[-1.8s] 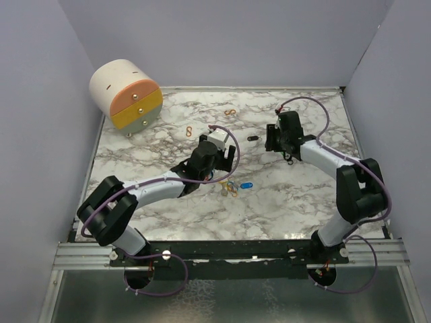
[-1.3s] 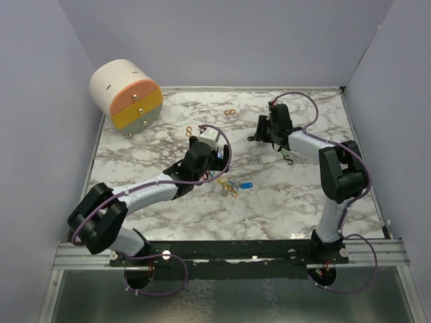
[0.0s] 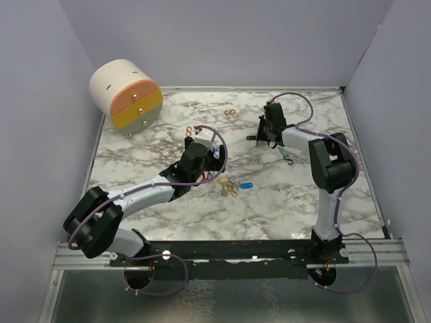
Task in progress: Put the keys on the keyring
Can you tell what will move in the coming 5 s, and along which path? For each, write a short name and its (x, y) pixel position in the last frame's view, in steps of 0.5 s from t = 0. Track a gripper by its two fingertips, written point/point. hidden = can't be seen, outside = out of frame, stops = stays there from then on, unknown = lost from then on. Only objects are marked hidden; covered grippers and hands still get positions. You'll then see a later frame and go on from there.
key with black tag: (253, 139) (248, 148) stops
robot's left gripper: (203, 150)/(225, 155) (203, 154)/(224, 160) (200, 160)/(219, 163) (197, 167)/(215, 170) (189, 169)/(207, 170) (182, 172)/(199, 173) (185, 169)/(202, 170) (186, 162)/(203, 162) (186, 153)/(204, 153) (191, 158)/(207, 159) (194, 160)/(206, 161)
robot's right gripper: (258, 136)/(258, 137) (255, 143)/(256, 143) (254, 149)/(254, 148) stops

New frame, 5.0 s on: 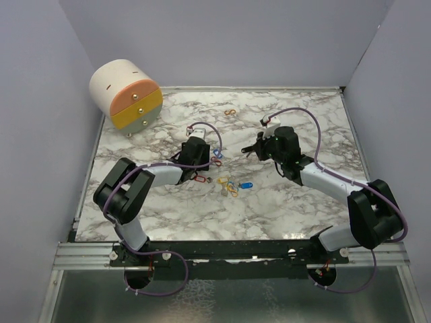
key with black tag: (248, 150) (248, 150) (248, 150) (241, 155) (234, 160) (230, 165) (231, 164) (231, 165) (231, 164) (233, 163) (234, 162)
robot's left gripper: (194, 160)/(206, 161) (198, 159)/(206, 160) (200, 160)/(204, 161) (201, 158)/(202, 158) (211, 153)/(212, 153) (223, 155)/(224, 155) (227, 155)/(228, 155) (228, 156)/(229, 156) (229, 154)/(229, 154) (220, 148)/(234, 152) (199, 143)/(220, 145)
robot's right gripper: (252, 147)/(253, 146) (252, 147)/(253, 146) (252, 147)/(253, 146) (246, 152)/(246, 151) (236, 158)/(237, 158) (232, 160)/(233, 160) (232, 161)/(232, 160) (231, 161)/(231, 160) (230, 161)/(231, 160) (230, 162)/(231, 161) (237, 148)/(238, 148)

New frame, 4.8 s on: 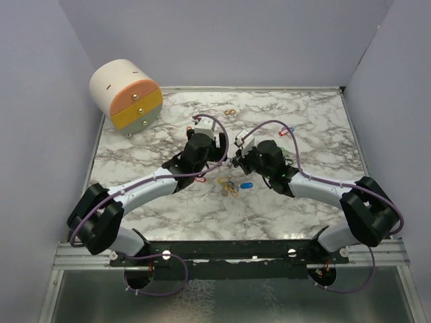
key with black tag: (234, 162) hidden hidden (267, 142) hidden hidden hidden hidden hidden hidden hidden
black carabiner keyring: (230, 161) hidden hidden (262, 139) hidden (262, 139) stops
robot's left gripper: (206, 142)/(226, 145) (195, 151)/(217, 154) (191, 152)/(214, 154) (190, 152)/(213, 153) (183, 152)/(206, 152) (182, 153)/(204, 153) stops
robot's right gripper: (234, 158)/(234, 157) (254, 137)/(255, 137) (262, 132)/(275, 131) (246, 124)/(259, 122) (229, 133)/(239, 130) (221, 156)/(228, 151) (219, 155)/(225, 151) (216, 153)/(221, 150) (216, 156)/(220, 153) (217, 156)/(218, 155) (222, 151)/(223, 151)

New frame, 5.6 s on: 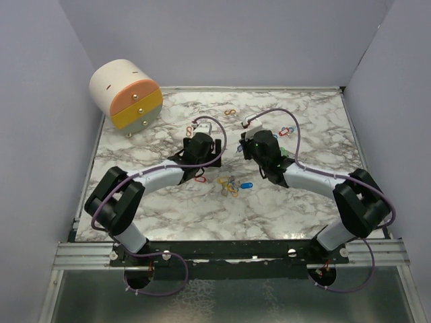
key with blue tag: (240, 149) (250, 146) (255, 145) (257, 144) (258, 144) (258, 144) (254, 146) (247, 151) (242, 154) (239, 155) (238, 155)
robot's left gripper: (198, 155)/(219, 156) (204, 160)/(223, 162) (211, 161)/(230, 164) (217, 157)/(236, 160) (215, 159)/(230, 161) (216, 161)/(222, 162) (217, 161)/(217, 161) (219, 153)/(220, 153) (228, 150)/(228, 150) (231, 150)/(231, 150) (232, 151)/(233, 151)
robot's right gripper: (241, 142)/(242, 142) (253, 138)/(254, 138) (258, 137)/(259, 137) (262, 136)/(263, 135) (262, 136)/(263, 135) (262, 136)/(263, 135) (259, 137)/(260, 137) (249, 144)/(250, 144) (243, 147)/(243, 147) (240, 149)/(241, 148) (239, 149)/(240, 148)

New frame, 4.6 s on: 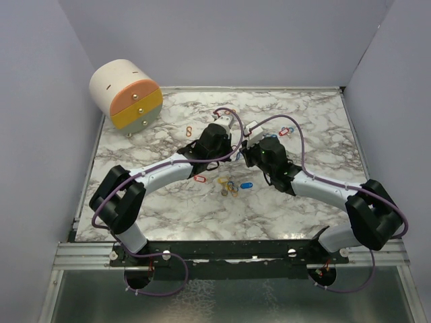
robot's left gripper: (231, 150)/(232, 150) (233, 151)/(233, 151) (234, 151)/(235, 151) (234, 152)/(235, 152) (235, 153)/(235, 153) (231, 151)/(240, 154) (228, 150)/(241, 154) (223, 150)/(236, 154) (225, 146)/(237, 150) (228, 144)/(240, 148) (231, 145)/(242, 149)
robot's right gripper: (240, 149)/(241, 149) (239, 149)/(240, 148) (239, 149)/(239, 149) (240, 148)/(241, 148) (242, 148)/(243, 148) (243, 148)/(244, 147) (245, 147)/(246, 146) (240, 149)/(248, 145) (234, 152)/(246, 145) (228, 155)/(238, 147) (236, 151)/(237, 150)

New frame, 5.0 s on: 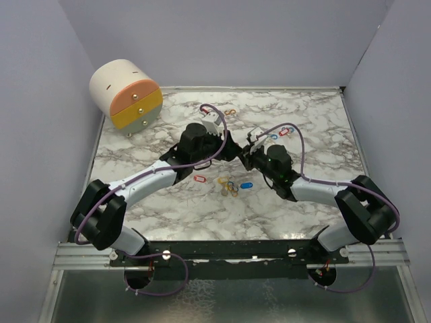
key with blue tag: hidden (253, 148) hidden hidden hidden hidden (272, 146) (272, 146) (272, 146) hidden (272, 146)
red carabiner keyring: hidden (248, 143) (252, 145) (257, 147) (260, 149) hidden hidden hidden hidden hidden hidden
key with yellow tag: (226, 180) (226, 180) (226, 180) (226, 180) (226, 180) (226, 180) (226, 180) (225, 181) (226, 179) (231, 161) (239, 161)
robot's left gripper: (231, 145)/(242, 149) (219, 147)/(232, 149) (213, 151)/(226, 152) (205, 151)/(221, 151) (204, 153)/(220, 153) (201, 155)/(217, 155) (199, 155)/(215, 155) (198, 155)/(215, 154) (197, 155)/(213, 154) (196, 154)/(212, 153) (193, 137)/(210, 134)
robot's right gripper: (236, 151)/(237, 150) (249, 144)/(250, 144) (256, 140)/(257, 140) (265, 148)/(272, 148) (250, 149)/(259, 148) (232, 166)/(237, 164) (228, 177)/(233, 174) (227, 176)/(230, 174) (228, 176)/(228, 175) (233, 163)/(233, 162) (239, 156)/(240, 156)

